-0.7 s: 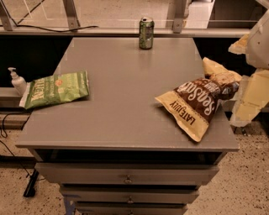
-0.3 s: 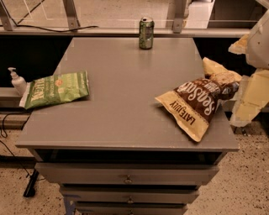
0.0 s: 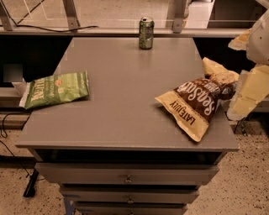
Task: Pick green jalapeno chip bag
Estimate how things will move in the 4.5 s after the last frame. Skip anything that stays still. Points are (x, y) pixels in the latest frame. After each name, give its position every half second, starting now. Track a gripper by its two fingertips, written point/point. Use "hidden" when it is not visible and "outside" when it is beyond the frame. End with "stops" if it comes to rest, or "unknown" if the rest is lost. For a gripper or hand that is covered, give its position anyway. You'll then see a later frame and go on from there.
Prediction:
robot gripper with yellow fingers: (233, 118)/(229, 45) (194, 105)/(200, 42) (170, 101)/(180, 40) (152, 101)/(164, 41) (134, 100)/(149, 41) (100, 105)/(117, 51) (73, 108)/(90, 62) (56, 107)/(72, 68) (49, 102)/(62, 75) (50, 94)/(57, 81)

